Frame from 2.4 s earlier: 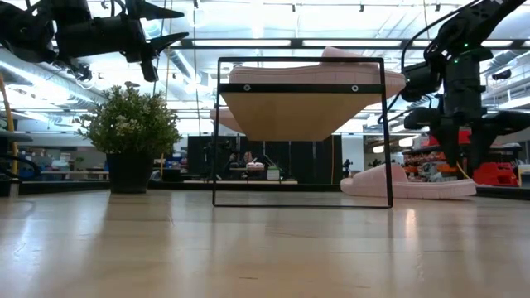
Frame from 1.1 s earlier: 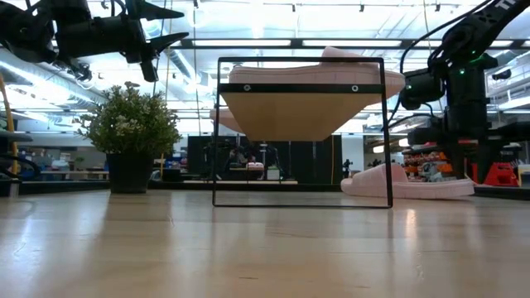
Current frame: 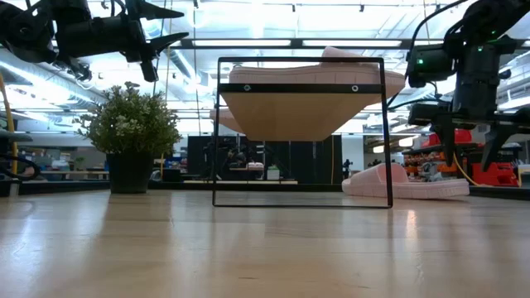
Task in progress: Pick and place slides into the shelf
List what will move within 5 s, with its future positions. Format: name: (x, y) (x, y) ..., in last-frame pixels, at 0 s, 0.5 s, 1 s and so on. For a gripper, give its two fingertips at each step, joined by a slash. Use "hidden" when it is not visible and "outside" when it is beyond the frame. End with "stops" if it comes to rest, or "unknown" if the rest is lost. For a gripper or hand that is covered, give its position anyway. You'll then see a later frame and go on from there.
pink slide sandal: (403, 183) (403, 183) (402, 184) (401, 165) (399, 147) (381, 79) (362, 16) (328, 2) (311, 0) hidden (267, 0)
robot's left gripper: (189, 34)/(184, 16) (189, 34)/(184, 16) (189, 34)/(184, 16) (189, 34)/(184, 16) (189, 33)/(184, 15) (189, 33)/(184, 15) (189, 34)/(185, 17) (184, 14)/outside outside outside outside
robot's right gripper: (451, 166)/(486, 169) (442, 188)/(478, 196) (439, 194)/(467, 204) (447, 192)/(454, 195) (441, 145)/(446, 147) (419, 74)/(422, 77) (385, 31)/(386, 34) (343, 19)/(343, 22) outside outside (277, 1)/(278, 4)

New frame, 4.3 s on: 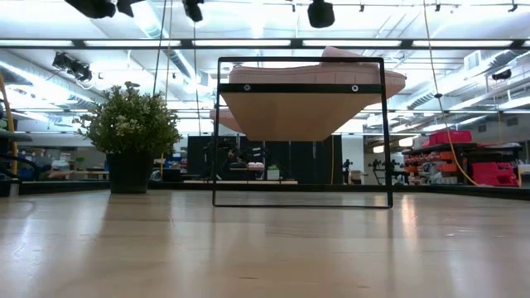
robot's left gripper: outside outside outside outside (240, 1)/outside outside outside outside outside outside outside
robot's right gripper: outside (277, 1)/(278, 4) (275, 0)/(276, 3) (275, 1)/(275, 4) outside/(274, 1) (272, 2)/(272, 5) (272, 2)/(273, 5) outside/(270, 9) outside/(284, 3) outside outside

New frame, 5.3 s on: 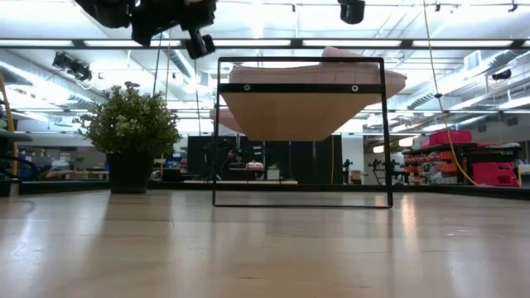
pink slide sandal: (201, 0) (236, 0) (245, 1) (246, 1) (248, 3) (248, 9) (254, 33) (272, 47) (288, 47) (301, 51) (311, 57)
robot's left gripper: outside (234, 10)/outside (236, 15)/(234, 2) (236, 16)/(234, 3) (236, 15)/outside (235, 31)/(229, 1) (224, 34)/(218, 6) (215, 33)/(211, 9) (215, 36)/(213, 16) (215, 25)/(213, 6) (215, 24)/(213, 6)
robot's right gripper: outside outside outside/(290, 1) outside outside outside/(280, 3) (284, 20)/(285, 24) (302, 29)/(304, 32) (327, 31)/(331, 34) (336, 31)/(339, 34) (339, 46)/(343, 48)

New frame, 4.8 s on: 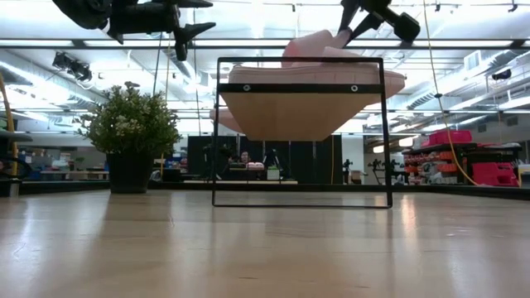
pink slide sandal: (308, 54) (315, 61) (324, 68) (316, 86) (314, 88) (311, 89) (309, 91) hidden hidden hidden hidden
wooden shelf with black frame: (300, 126) (299, 125) (299, 125) (280, 123) stops
robot's left gripper: (215, 24)/(213, 6) (215, 24)/(213, 7) (215, 24)/(213, 7) (215, 25)/(213, 7) (215, 25)/(214, 8) (215, 25)/(214, 9) (215, 26)/(214, 9) (215, 25)/(214, 9) (220, 28)/(219, 19) outside outside
robot's right gripper: (338, 43)/(341, 46) (346, 53)/(350, 55) (356, 60)/(360, 62) (348, 91)/(353, 94) (349, 96)/(358, 100) (340, 99)/(362, 109) (334, 93)/(357, 106) (357, 66)/(375, 80) (373, 50)/(374, 53) (374, 50)/(374, 50) (366, 52)/(366, 52)

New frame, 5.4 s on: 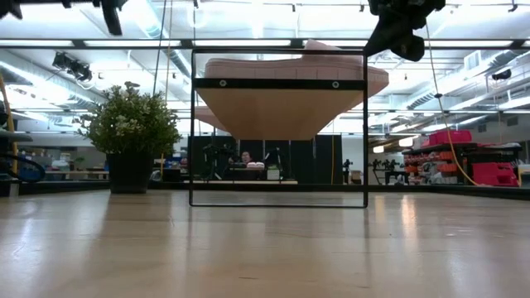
robot's left gripper: outside outside outside outside (127, 3)/(127, 3) (138, 32)/(138, 32) (136, 48)/(136, 48) (130, 69)/(130, 69) stops
robot's right gripper: (365, 55)/(365, 55) (365, 55)/(365, 55) (365, 55)/(365, 55) (365, 57)/(365, 57) (365, 58)/(365, 58) (366, 59)/(366, 59) (367, 59)/(367, 59) (368, 57)/(368, 57) (387, 43)/(387, 43) (390, 27)/(390, 27) (415, 22)/(415, 22)

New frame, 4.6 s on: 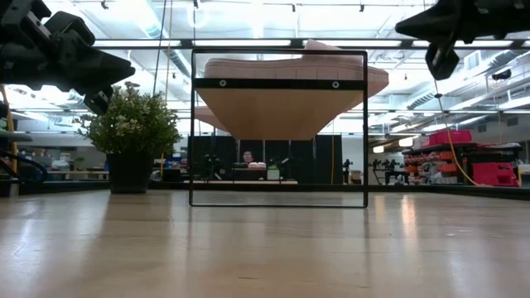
robot's right gripper: (394, 28)/(394, 28) (418, 22)/(418, 22) (420, 28)/(420, 28) (417, 40)/(417, 40) (416, 70)/(416, 70) (420, 75)/(420, 75) stops

